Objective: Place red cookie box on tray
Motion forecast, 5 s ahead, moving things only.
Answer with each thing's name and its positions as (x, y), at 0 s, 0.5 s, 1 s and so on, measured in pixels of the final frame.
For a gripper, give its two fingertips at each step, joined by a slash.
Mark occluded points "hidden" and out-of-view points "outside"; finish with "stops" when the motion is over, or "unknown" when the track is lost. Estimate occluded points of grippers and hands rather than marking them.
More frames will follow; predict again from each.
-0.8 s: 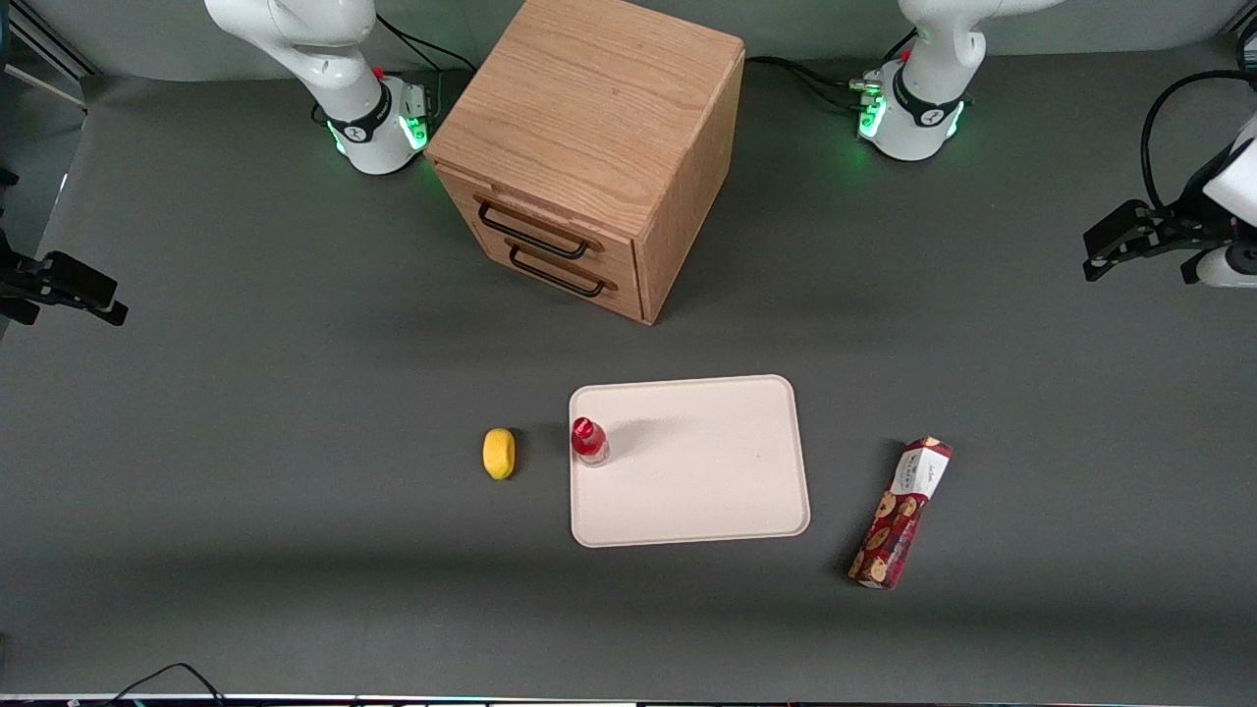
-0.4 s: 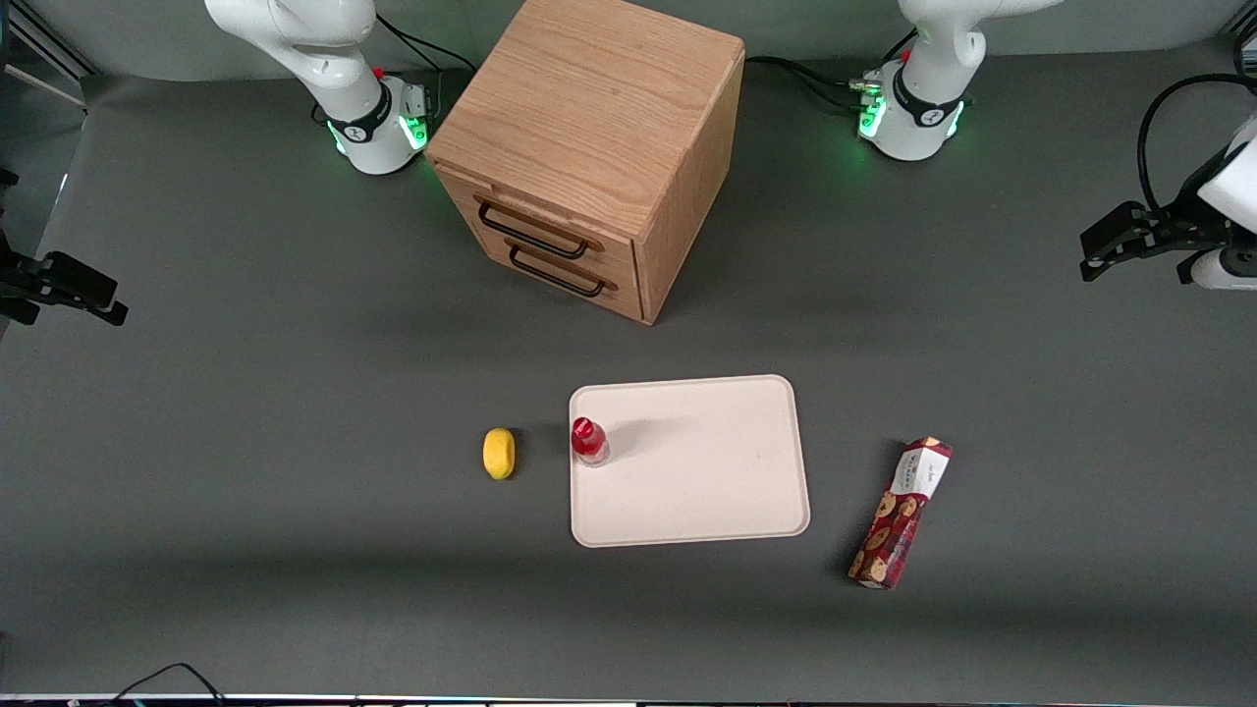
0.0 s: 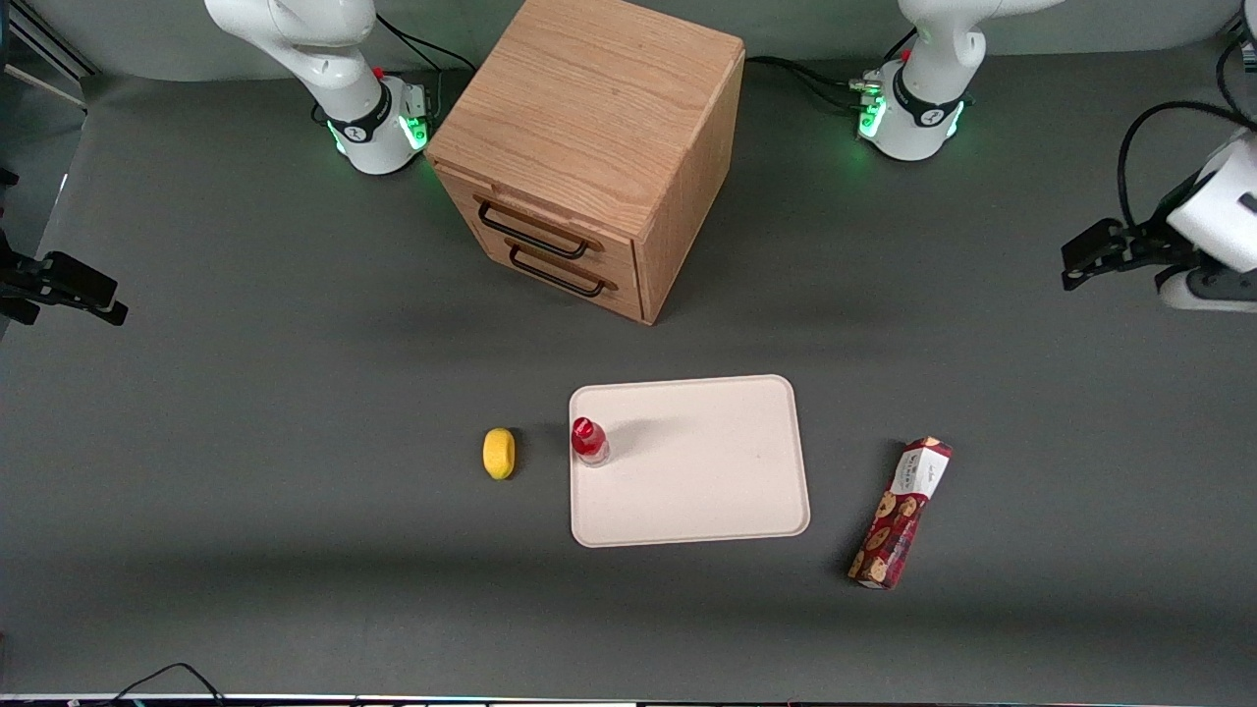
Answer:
red cookie box: (900, 513) (900, 513) (900, 513) (900, 513) (904, 506) (909, 500) (894, 489) (806, 462) (777, 457) stops
gripper: (1063, 287)/(1148, 290) (973, 400)/(1044, 409) (894, 486)/(954, 498) (879, 508)/(932, 521) (895, 513)/(909, 517) (924, 518)/(927, 520) (901, 489)/(904, 490) (802, 463)/(805, 463) (775, 459)/(778, 459) (776, 453)/(783, 453) (765, 463)/(817, 460)

